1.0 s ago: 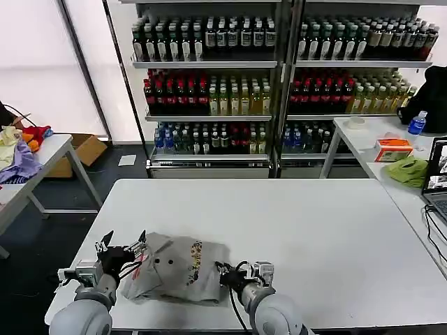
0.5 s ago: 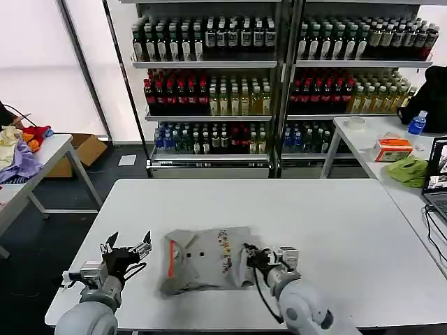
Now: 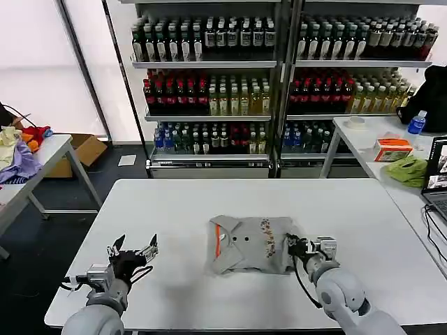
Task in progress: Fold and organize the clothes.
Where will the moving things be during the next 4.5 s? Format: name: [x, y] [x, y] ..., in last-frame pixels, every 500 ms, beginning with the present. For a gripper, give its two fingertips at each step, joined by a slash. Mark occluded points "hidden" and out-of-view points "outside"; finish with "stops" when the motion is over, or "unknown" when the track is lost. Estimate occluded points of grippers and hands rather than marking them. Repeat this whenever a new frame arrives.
robot's left gripper: [129, 234]/[156, 234] [134, 236]/[161, 236] [138, 240]/[165, 240] [140, 243]/[166, 243] [140, 244]/[166, 245] [136, 232]/[163, 231] [134, 225]/[161, 223] [128, 221]/[155, 219] stops
robot's right gripper: [276, 233]/[298, 231] [288, 226]/[311, 225] [275, 246]/[298, 247] [268, 255]/[290, 258] [275, 254]/[297, 259] [328, 224]/[355, 228] [352, 227]/[382, 230] [348, 224]/[379, 227] [349, 222]/[379, 225] [345, 221]/[375, 224]

